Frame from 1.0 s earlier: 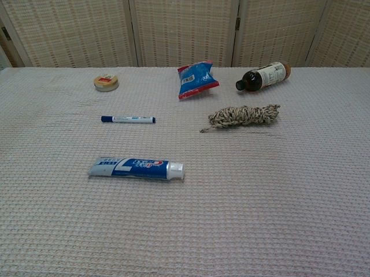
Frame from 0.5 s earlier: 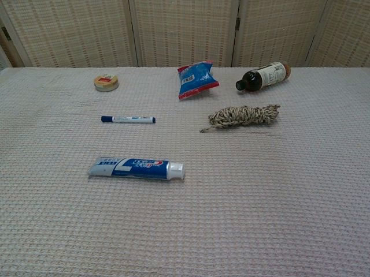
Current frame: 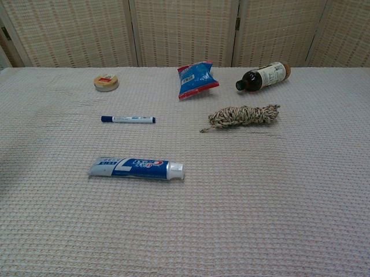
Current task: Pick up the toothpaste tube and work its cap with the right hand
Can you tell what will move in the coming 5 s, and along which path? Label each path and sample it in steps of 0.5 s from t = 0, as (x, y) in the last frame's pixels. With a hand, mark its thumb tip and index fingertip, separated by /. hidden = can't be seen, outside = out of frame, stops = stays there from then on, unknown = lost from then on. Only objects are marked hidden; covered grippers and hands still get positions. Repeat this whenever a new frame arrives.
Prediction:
blue and white toothpaste tube: (137, 168) (137, 168) (137, 168) (137, 165) (137, 164) (132, 165) (121, 130) (134, 98) (148, 91) (154, 87) (152, 88)
left robot hand: outside (61, 135)/(91, 90) (114, 165)/(142, 132) (114, 161)/(143, 142) (111, 161)/(143, 150) (127, 173)/(132, 156) (117, 140)/(118, 123) (128, 112)/(128, 88) (143, 107)/(143, 81) (148, 103)/(148, 77) (146, 103)/(146, 76)
right robot hand: outside outside outside outside outside outside outside (325, 58)/(306, 0) (242, 68)/(215, 0) (207, 75)/(174, 3) (207, 75)/(174, 2)

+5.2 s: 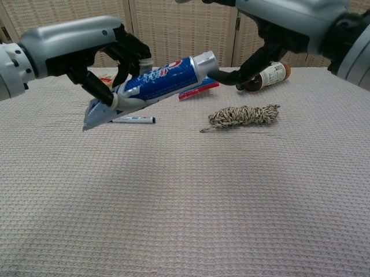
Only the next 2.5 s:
blue and white toothpaste tube: (150, 88) (147, 93) (139, 99) (136, 119) (139, 152) (139, 160)
left robot hand: (145, 103)/(145, 77) (142, 108)/(142, 82) (135, 112)/(136, 88) (131, 128)/(135, 108) (128, 155)/(141, 140) (82, 122)/(101, 98)
right robot hand: (208, 74)/(176, 0) (210, 64)/(182, 0) (216, 64)/(188, 0) (258, 69)/(229, 0) (322, 72)/(295, 0) (369, 88)/(354, 18)

